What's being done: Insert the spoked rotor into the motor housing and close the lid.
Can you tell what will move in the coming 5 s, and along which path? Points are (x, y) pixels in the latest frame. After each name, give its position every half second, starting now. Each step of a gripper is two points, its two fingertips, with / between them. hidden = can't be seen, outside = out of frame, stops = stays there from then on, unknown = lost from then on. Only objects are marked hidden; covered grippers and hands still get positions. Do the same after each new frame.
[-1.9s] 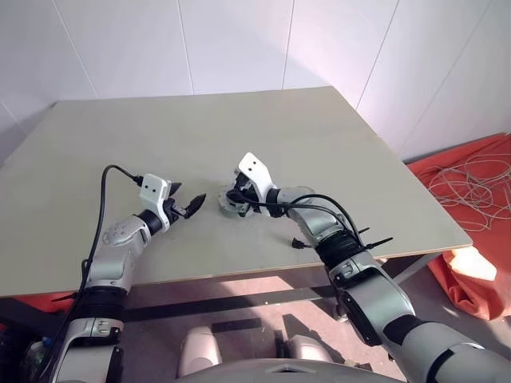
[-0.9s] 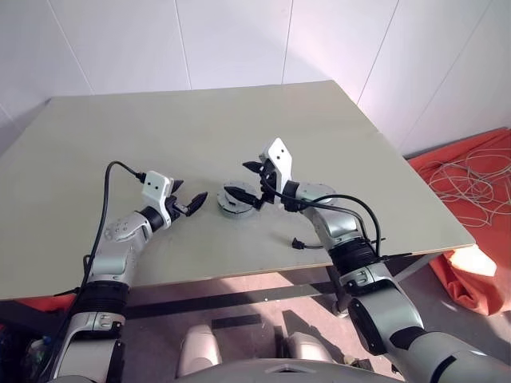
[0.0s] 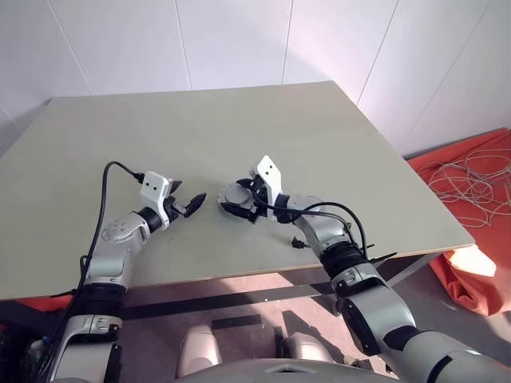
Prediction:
left gripper: (206, 192)/(182, 181) (206, 191)/(182, 181) (206, 191)/(182, 181) (206, 191)/(182, 181) (206, 191)/(182, 181) (207, 191)/(183, 181) (212, 190)/(188, 181) (224, 181)/(201, 176) (229, 176)/(222, 179) (228, 191)/(224, 194) (230, 194)/(226, 199)
right gripper: (220, 203)/(236, 181) (221, 204)/(237, 181) (222, 204)/(238, 181) (223, 202)/(238, 180) (224, 201)/(238, 181) (225, 200)/(237, 181) (226, 201)/(238, 181) (227, 201)/(238, 181) (226, 201)/(238, 181) (227, 201)/(239, 182) (227, 190)/(242, 171)

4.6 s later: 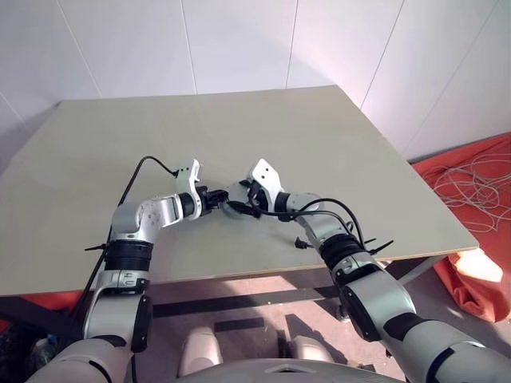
round gray motor housing with lid: (239, 199) (242, 201) (245, 203) (249, 204) (250, 204) (246, 203) (241, 202) (237, 200) (232, 196) (235, 194) (244, 194)
left gripper: (228, 192)/(224, 196) (231, 195)/(227, 200) (233, 197)/(229, 203) (236, 199)/(232, 204) (237, 200)/(233, 206) (234, 202)/(229, 207) (228, 201)/(224, 207) (223, 201)/(220, 206) (217, 199)/(215, 205) (221, 200)/(218, 205) (232, 203)/(227, 207)
right gripper: (227, 202)/(239, 182) (227, 187)/(242, 169) (227, 172)/(246, 156) (262, 172)/(273, 168) (267, 196)/(272, 197) (249, 198)/(257, 204) (239, 194)/(250, 204) (230, 191)/(242, 204) (217, 190)/(233, 205) (215, 191)/(232, 205) (229, 192)/(242, 206)

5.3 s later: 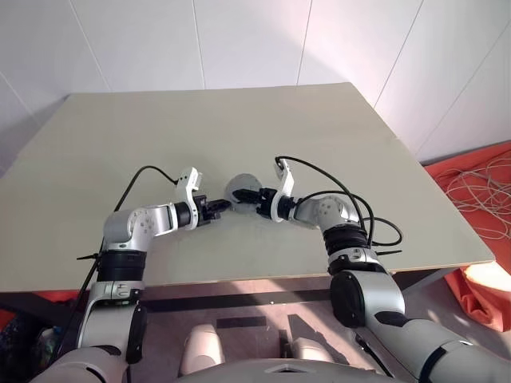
round gray motor housing with lid: (244, 193) (244, 172) (244, 152) (232, 159) (227, 166) (225, 169) (226, 167) (226, 166) (219, 167) (186, 176) (158, 186)
left gripper: (232, 203)/(227, 207) (215, 178)/(211, 184) (198, 154)/(196, 160) (206, 142)/(209, 166) (213, 141)/(217, 170) (230, 152)/(228, 176) (216, 146)/(220, 172) (217, 149)/(220, 168) (210, 152)/(213, 168) (176, 162)/(179, 176) (146, 176)/(151, 188)
right gripper: (232, 193)/(242, 205) (233, 169)/(240, 183) (233, 145)/(239, 160) (221, 154)/(229, 169) (216, 162)/(225, 176) (214, 166)/(224, 179) (215, 164)/(224, 178) (215, 163)/(224, 176) (219, 160)/(228, 174) (242, 155)/(248, 165) (259, 152)/(264, 157)

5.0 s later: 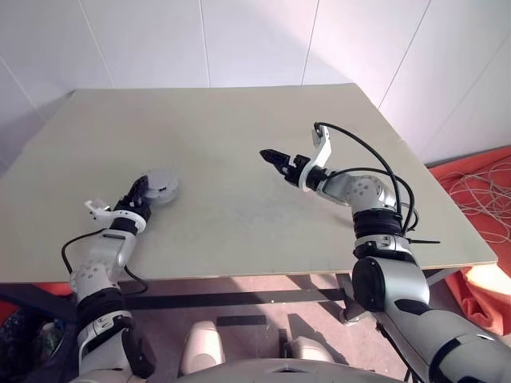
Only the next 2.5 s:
round gray motor housing with lid: (158, 186) (139, 196) (119, 206) (120, 203) (140, 191) (130, 194)
left gripper: (146, 176)/(151, 188) (124, 182)/(131, 194) (103, 188)/(111, 201) (80, 196)/(54, 209) (159, 151)/(133, 154) (216, 189)/(196, 179)
right gripper: (259, 152)/(264, 157) (257, 153)/(262, 159) (254, 154)/(259, 160) (252, 161)/(260, 164) (255, 185)/(270, 175) (274, 183)/(291, 166)

